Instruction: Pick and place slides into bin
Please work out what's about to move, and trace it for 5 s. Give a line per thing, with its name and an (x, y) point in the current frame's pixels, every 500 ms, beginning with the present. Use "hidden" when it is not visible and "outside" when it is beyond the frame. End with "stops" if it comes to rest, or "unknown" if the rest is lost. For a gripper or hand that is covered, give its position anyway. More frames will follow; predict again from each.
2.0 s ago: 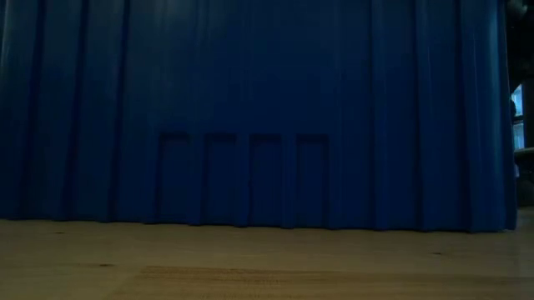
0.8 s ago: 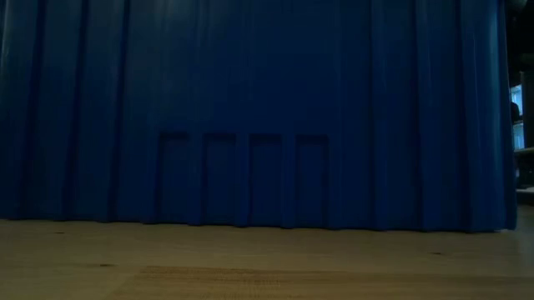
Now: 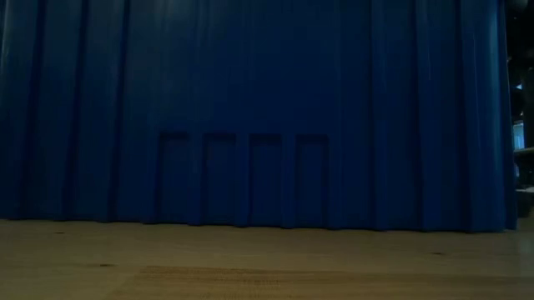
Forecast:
blue plastic bin: (251, 108) (251, 108) (245, 108) (239, 108) (239, 108) (238, 108) (237, 108) (233, 108) (229, 108) stops

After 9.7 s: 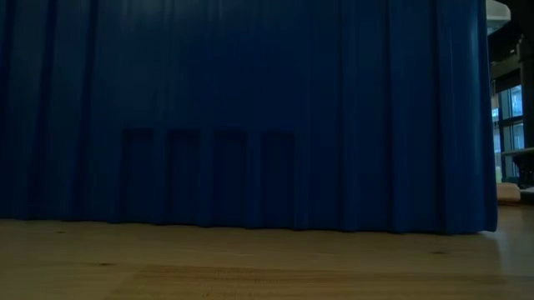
blue plastic bin: (225, 108) (225, 108) (225, 108) (225, 108) (225, 108) (225, 108) (225, 108) (225, 108) (225, 108) (212, 108) (212, 108)

